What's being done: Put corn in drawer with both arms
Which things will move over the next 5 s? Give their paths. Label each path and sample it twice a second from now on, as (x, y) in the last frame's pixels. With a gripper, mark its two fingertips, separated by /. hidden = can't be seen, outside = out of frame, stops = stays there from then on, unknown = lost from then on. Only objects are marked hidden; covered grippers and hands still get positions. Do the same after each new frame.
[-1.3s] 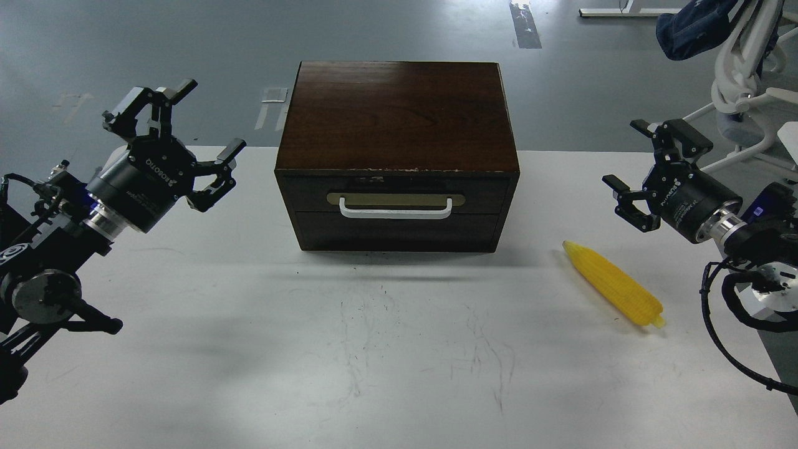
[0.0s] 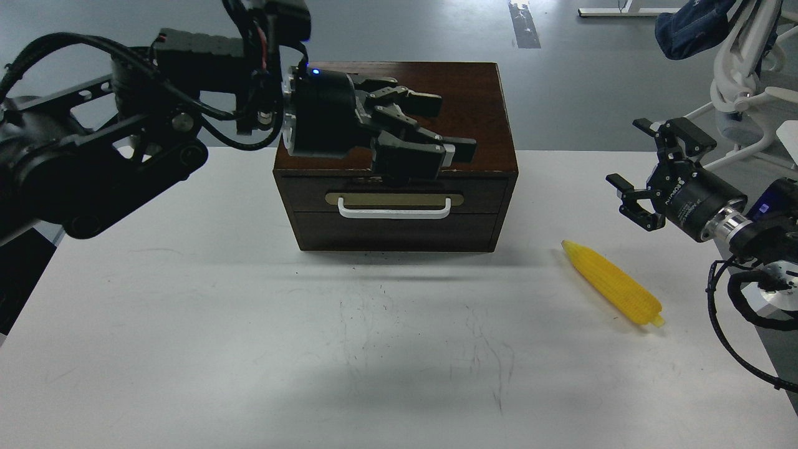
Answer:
yellow corn cob: (614, 284) (614, 284) (614, 284) (614, 284) (614, 284) (614, 284) (614, 284) (614, 284) (613, 285) (613, 286) (596, 186)
dark wooden drawer with white handle: (397, 190) (397, 190) (397, 190) (397, 190) (397, 206) (397, 224) stops
robot's left gripper: (474, 148)/(443, 108) (434, 239)/(422, 183) (410, 255)/(399, 202) (406, 259)/(395, 208) (413, 284)/(405, 230) (415, 325)/(413, 265) (430, 293)/(421, 234) (466, 114)/(439, 115) outside/(385, 34) outside/(377, 32) outside/(377, 30)
robot's right gripper: (638, 122)/(611, 173) (638, 121)/(611, 172) (644, 120)/(617, 172) (646, 120)/(620, 171) (646, 121)/(619, 172) (646, 122)/(619, 173) (635, 145)/(628, 191) (644, 218)/(680, 223) (600, 255)/(636, 250) (603, 281)/(607, 280) (613, 238)/(613, 238)

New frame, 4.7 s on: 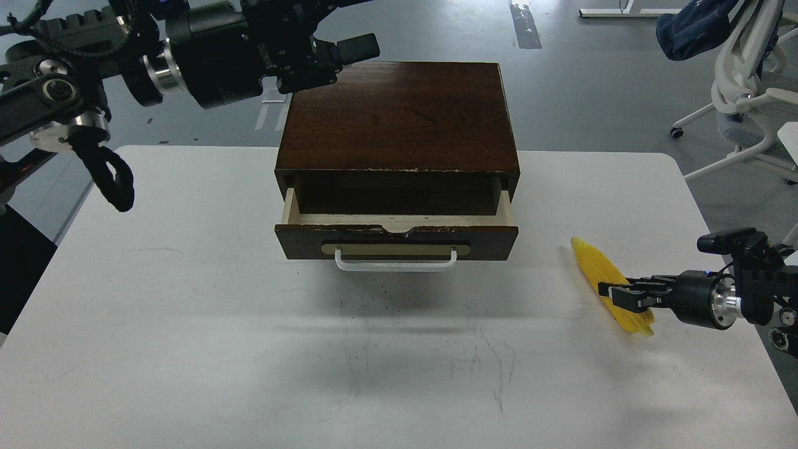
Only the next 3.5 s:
yellow corn cob: (612, 287) (584, 107) (454, 96) (383, 180) (402, 204) (423, 220) stops
robot's left gripper: outside/(377, 32) outside/(376, 25) outside outside outside outside outside/(299, 9) (195, 9)/(240, 72)
robot's right gripper: (607, 287)/(607, 287) (610, 131)/(610, 131) (428, 112)/(428, 112) (401, 183)/(401, 183) (413, 223)/(413, 182) (388, 199)/(397, 142) outside outside/(564, 44)

